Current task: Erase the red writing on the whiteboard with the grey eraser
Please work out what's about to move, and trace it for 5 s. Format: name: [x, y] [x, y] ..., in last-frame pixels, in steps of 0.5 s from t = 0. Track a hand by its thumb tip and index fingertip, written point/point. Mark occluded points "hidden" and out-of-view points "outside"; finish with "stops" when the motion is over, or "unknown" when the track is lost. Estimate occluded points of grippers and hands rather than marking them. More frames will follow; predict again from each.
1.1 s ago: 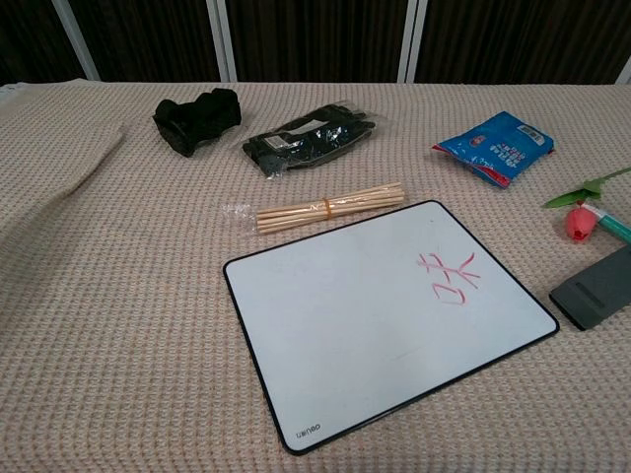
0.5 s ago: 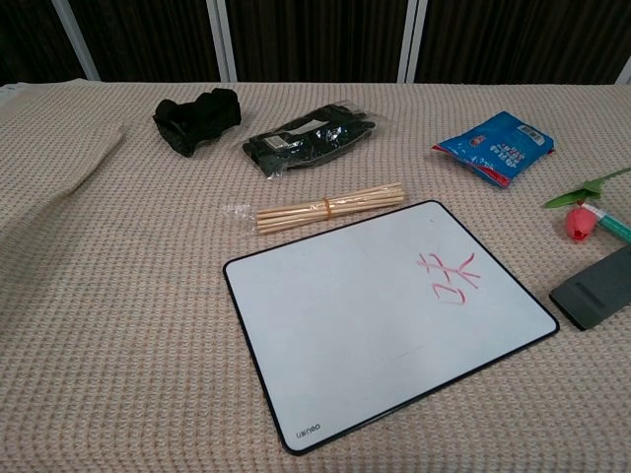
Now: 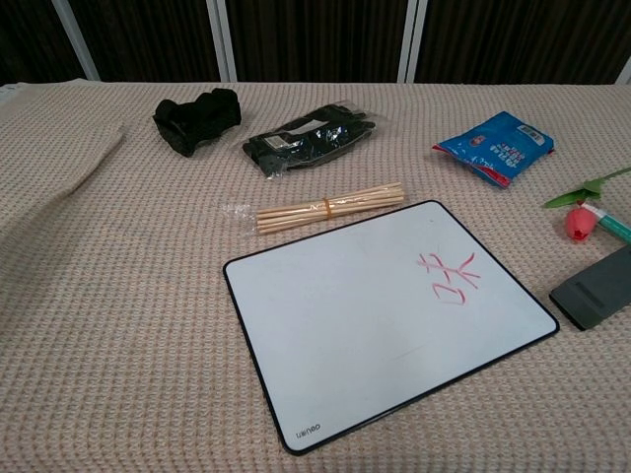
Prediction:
grey eraser: [608, 284] [608, 284] [608, 284] [608, 284] [608, 284] [608, 285] [592, 278] [551, 258] [465, 250] [416, 244] [428, 262]
five-fingered robot hand: outside outside outside [629, 283]/[600, 212] [629, 300]/[585, 238] [629, 307]/[584, 258] [612, 297]/[572, 260] [573, 275]/[532, 239] [483, 261]/[445, 231] [429, 254]/[397, 225] [442, 275]/[409, 243]

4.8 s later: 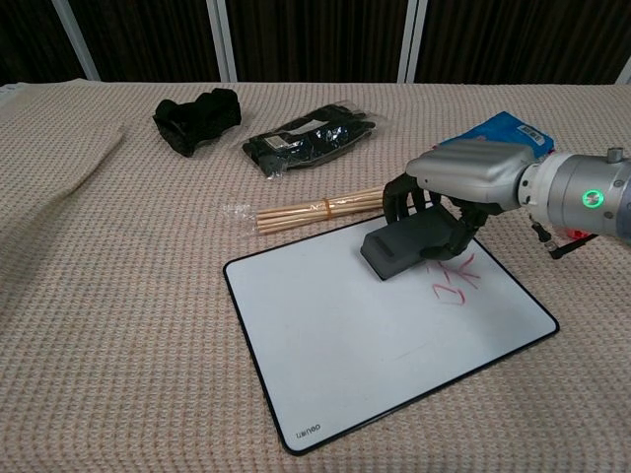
grey eraser: [411, 241] [455, 292] [476, 299] [456, 251] [478, 252] [527, 295] [604, 259] [629, 263] [629, 280] stops
five-fingered robot hand: [423, 253]/[392, 223] [471, 308]/[433, 274] [493, 314]/[453, 281] [468, 264]/[436, 232] [489, 267]/[457, 233] [542, 316]/[504, 275] [623, 277]/[590, 234] [629, 281]/[628, 231] [629, 287]/[616, 216] [629, 247]/[624, 166] outside

